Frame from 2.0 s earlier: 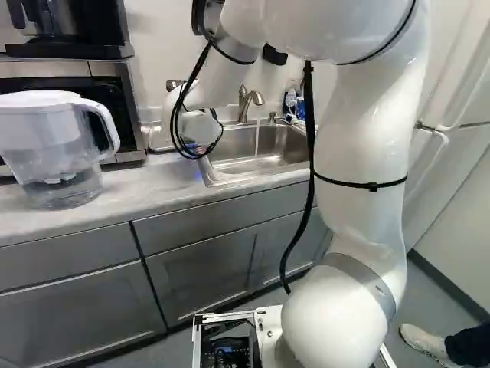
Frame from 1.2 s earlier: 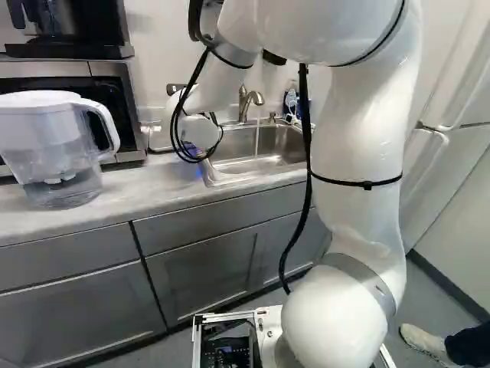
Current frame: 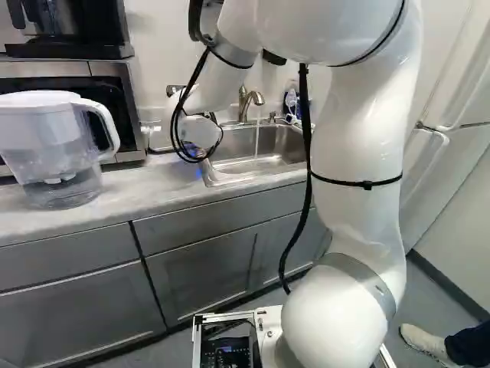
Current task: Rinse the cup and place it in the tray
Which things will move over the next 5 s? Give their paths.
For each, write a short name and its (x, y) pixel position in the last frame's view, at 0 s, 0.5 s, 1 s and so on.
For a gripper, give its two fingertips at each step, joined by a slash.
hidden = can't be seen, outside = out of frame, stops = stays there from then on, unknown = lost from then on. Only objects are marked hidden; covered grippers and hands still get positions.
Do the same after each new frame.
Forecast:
black robot gripper: (170, 118)/(205, 116) (170, 113)/(205, 111) (169, 105)/(204, 103) (169, 96)/(204, 95) (170, 87)/(206, 86) (173, 80)/(210, 78) (180, 74)/(217, 73) (188, 69)/(225, 68) (197, 64)/(234, 63) (207, 59)/(244, 59) (216, 55)/(253, 55)

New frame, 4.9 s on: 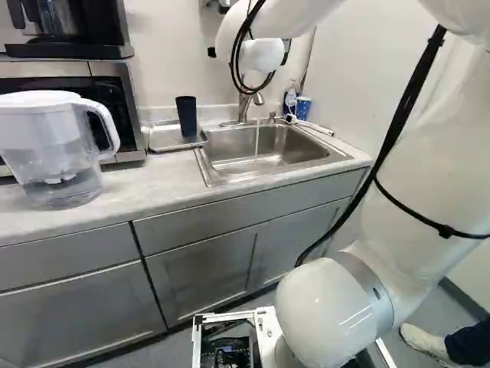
black robot gripper: (215, 55)/(253, 55) (218, 56)/(253, 56) (217, 59)/(251, 59) (214, 63)/(247, 63) (212, 67)/(245, 67) (211, 71)/(244, 71) (212, 74)/(246, 74) (214, 75)/(248, 75) (218, 76)/(252, 76) (228, 79)/(263, 79) (236, 87)/(271, 87)

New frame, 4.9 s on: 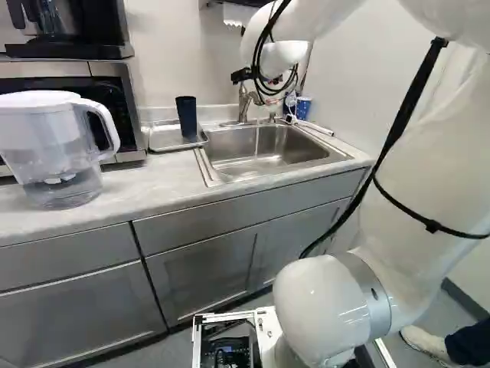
black robot gripper: (235, 84)/(270, 84) (240, 102)/(275, 102) (239, 119)/(274, 117) (239, 114)/(274, 113) (240, 94)/(276, 94) (243, 78)/(279, 79) (241, 73)/(276, 74) (232, 71)/(267, 71) (224, 68)/(259, 69) (217, 66)/(250, 66) (213, 67)/(246, 67)

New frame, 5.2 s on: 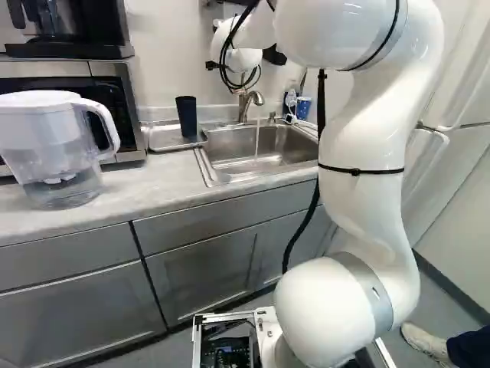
black robot gripper: (211, 68)/(244, 68) (211, 71)/(243, 71) (216, 75)/(249, 75) (221, 78)/(255, 78) (229, 81)/(263, 81) (238, 84)/(273, 84) (242, 100)/(278, 100) (242, 114)/(279, 113) (242, 121)/(279, 120) stops

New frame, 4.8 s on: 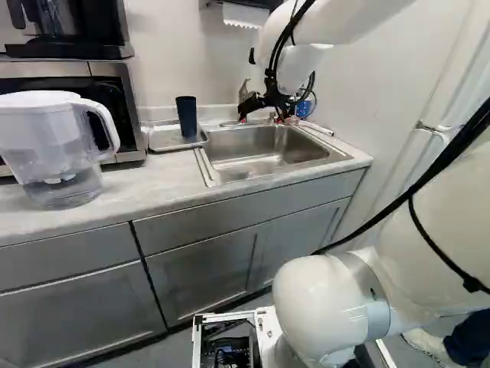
dark blue cup: (187, 117) (185, 117) (192, 112) (198, 107) (212, 104) (219, 102) (220, 101) stops
metal faucet handle: (244, 87) (243, 86) (245, 84) (248, 82) (258, 83) (263, 82) (263, 82) (263, 81) (263, 81) (263, 81) hidden

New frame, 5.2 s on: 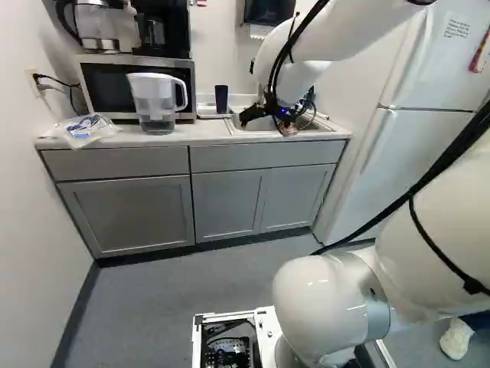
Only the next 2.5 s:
black robot gripper: (243, 128)/(282, 127) (246, 136)/(286, 136) (248, 146)/(290, 146) (251, 155)/(295, 155) (252, 163)/(297, 164) (252, 166)/(299, 169)

